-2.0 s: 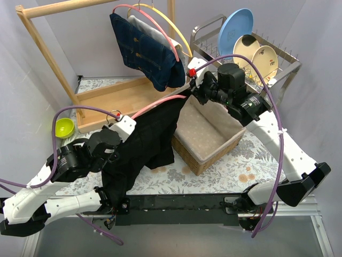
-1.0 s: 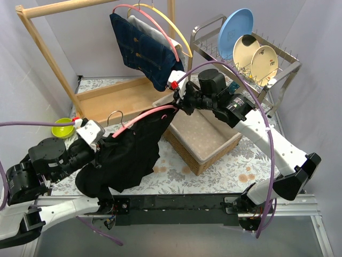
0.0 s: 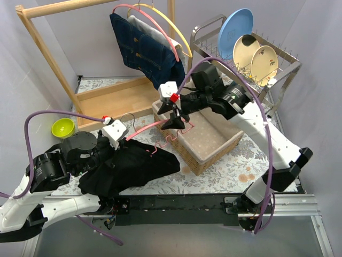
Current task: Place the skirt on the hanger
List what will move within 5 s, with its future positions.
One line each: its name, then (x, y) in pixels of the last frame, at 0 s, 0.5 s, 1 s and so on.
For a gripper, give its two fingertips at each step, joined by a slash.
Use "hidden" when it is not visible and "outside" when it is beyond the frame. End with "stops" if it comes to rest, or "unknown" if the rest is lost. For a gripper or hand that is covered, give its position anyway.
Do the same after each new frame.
black pleated skirt: (129, 168) (130, 167) (130, 170) (130, 171) (129, 168) (130, 167) (132, 164) (127, 158) (126, 156) (126, 159) (126, 162)
pink hanger with metal hook: (158, 132) (163, 137) (168, 143) (171, 145) (169, 141) (170, 141) (169, 137) (167, 132) (167, 131) (167, 134) (168, 136)
robot's left gripper: (126, 146)/(127, 147) (129, 151)/(130, 152) (116, 145)/(122, 153) (125, 138)/(132, 145) (124, 141)/(129, 144) (128, 142)/(128, 142) (139, 136)/(139, 136) (142, 126)/(142, 126) (153, 120)/(153, 120) (123, 114)/(134, 122) (139, 139)/(146, 149)
robot's right gripper: (161, 129)/(158, 114) (152, 139)/(151, 137) (164, 141)/(163, 139) (164, 141)/(164, 139) (164, 137)/(164, 135) (165, 137)/(164, 135) (161, 136)/(161, 134) (158, 129)/(158, 127) (158, 128)/(158, 126) (160, 131)/(160, 130) (163, 139)/(162, 137)

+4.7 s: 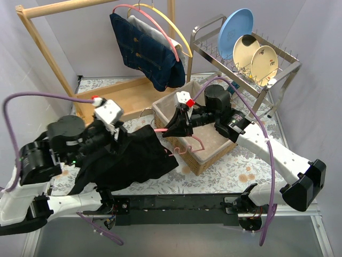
black pleated skirt: (126, 160) (126, 164) (124, 167) (115, 161) (110, 157) (118, 151) (132, 144) (140, 140) (142, 138) (147, 135) (137, 141)
pink hanger with metal hook: (168, 135) (168, 136) (163, 134) (142, 119) (133, 113) (135, 111) (143, 111) (148, 110) (151, 110) (154, 110) (143, 113)
robot's left gripper: (126, 125)/(135, 135) (143, 149)/(145, 151) (133, 147)/(134, 148) (106, 138)/(107, 140) (92, 133)/(94, 135) (104, 130)/(105, 132) (113, 138)/(115, 140) (114, 128)/(116, 130) (113, 127)/(114, 129) (117, 131)/(119, 132) (112, 126)/(114, 127)
robot's right gripper: (162, 135)/(161, 133) (163, 142)/(162, 140) (162, 143)/(156, 124) (177, 123)/(179, 109) (161, 134)/(162, 125) (161, 143)/(161, 143) (188, 89)/(188, 89) (191, 88)/(191, 88) (191, 90)/(191, 90) (194, 83)/(194, 83) (175, 89)/(175, 89)

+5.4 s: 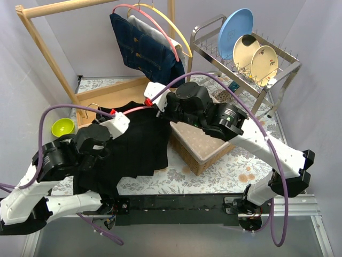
black pleated skirt: (126, 148) (131, 140) (138, 136) (131, 144) (120, 152) (120, 155) (127, 156) (131, 156) (128, 157) (125, 157) (119, 156)
pink hanger with metal hook: (131, 115) (134, 108) (141, 109) (140, 115) (134, 123) (137, 127) (145, 126) (151, 125) (155, 125) (154, 122) (148, 118)
robot's left gripper: (100, 129)/(101, 130) (101, 127)/(103, 128) (109, 126)/(110, 126) (97, 126)/(99, 127) (105, 133)/(106, 134) (110, 134)/(111, 135) (115, 133)/(116, 134) (120, 131)/(120, 132) (121, 128)/(122, 129) (127, 129)/(127, 130) (114, 128)/(115, 129)
robot's right gripper: (159, 107)/(159, 107) (180, 83)/(180, 83) (185, 81)/(185, 81) (154, 103)/(154, 103) (156, 119)/(159, 104) (163, 121)/(166, 103) (173, 118)/(175, 102) (155, 124)/(154, 106) (145, 127)/(145, 125) (151, 126)/(151, 124) (183, 115)/(183, 98)

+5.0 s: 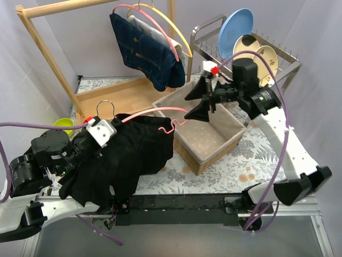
black pleated skirt: (119, 156) (115, 161) (114, 160) (112, 160) (114, 156) (115, 154) (121, 155) (129, 152) (130, 162) (129, 166) (129, 166)
pink hanger with metal hook: (148, 117) (144, 121) (145, 121) (143, 120) (139, 117) (135, 114) (136, 119) (139, 122) (146, 133) (144, 135) (145, 136)
robot's left gripper: (115, 128)/(116, 129) (110, 129)/(111, 130) (110, 129)/(111, 130) (106, 128)/(107, 130) (103, 132)/(104, 133) (100, 128)/(101, 129) (102, 131)/(103, 132) (106, 133)/(107, 134) (111, 137)/(112, 138) (109, 140)/(109, 141) (109, 140)/(110, 141)
robot's right gripper: (185, 115)/(186, 99) (182, 115)/(185, 111) (162, 137)/(166, 133) (170, 137)/(170, 137) (182, 113)/(182, 113) (182, 121)/(182, 121) (186, 114)/(186, 114) (188, 99)/(188, 99) (192, 77)/(192, 77) (173, 130)/(177, 119) (176, 133)/(179, 123)

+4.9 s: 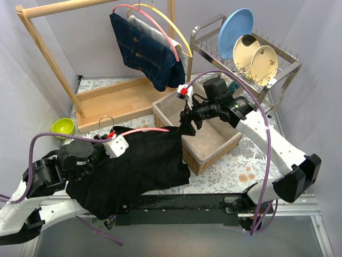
black pleated skirt: (128, 167) (131, 163) (134, 159) (135, 158) (135, 161) (137, 161) (136, 158) (134, 155) (135, 157) (134, 159) (134, 162)
pink hanger with metal hook: (145, 136) (145, 132) (145, 128) (146, 125) (150, 129) (151, 130) (147, 127) (141, 124) (146, 122) (145, 126) (150, 132)
robot's left gripper: (109, 140)/(110, 141) (109, 140)/(110, 141) (112, 138)/(113, 139) (113, 133)/(114, 134) (119, 136)/(120, 137) (119, 138)/(119, 139) (112, 137)/(113, 138) (108, 133)/(109, 133) (110, 130)/(111, 131) (112, 132)/(112, 133) (117, 141)/(118, 142)
robot's right gripper: (176, 133)/(179, 122) (178, 128)/(178, 128) (183, 114)/(183, 114) (172, 114)/(172, 114) (178, 126)/(178, 126) (179, 120)/(179, 120) (186, 111)/(186, 111) (190, 107)/(190, 107) (164, 116)/(164, 116) (165, 125)/(165, 125) (170, 133)/(170, 133)

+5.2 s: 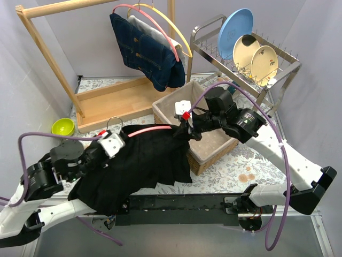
black pleated skirt: (134, 163) (136, 163) (142, 160) (140, 162) (140, 164) (140, 166) (145, 164) (148, 160) (153, 157) (158, 154) (162, 152)
pink hanger with metal hook: (151, 134) (159, 133) (162, 129) (159, 131) (162, 134) (163, 135) (171, 133) (174, 131) (178, 129) (182, 126) (187, 124)
robot's left gripper: (122, 142)/(123, 143) (124, 138)/(125, 139) (139, 134)/(139, 135) (128, 140)/(129, 141) (134, 141)/(134, 142) (134, 140)/(135, 141) (122, 131)/(130, 140) (124, 136)/(136, 147) (110, 142)/(123, 151) (114, 146)/(114, 146) (116, 142)/(117, 142)
robot's right gripper: (173, 137)/(173, 137) (167, 138)/(167, 138) (150, 126)/(150, 126) (178, 117)/(178, 104) (167, 135)/(164, 122) (149, 140)/(149, 139) (157, 137)/(157, 135) (160, 133)/(160, 131) (164, 127)/(164, 125) (168, 127)/(168, 125) (177, 126)/(177, 124)

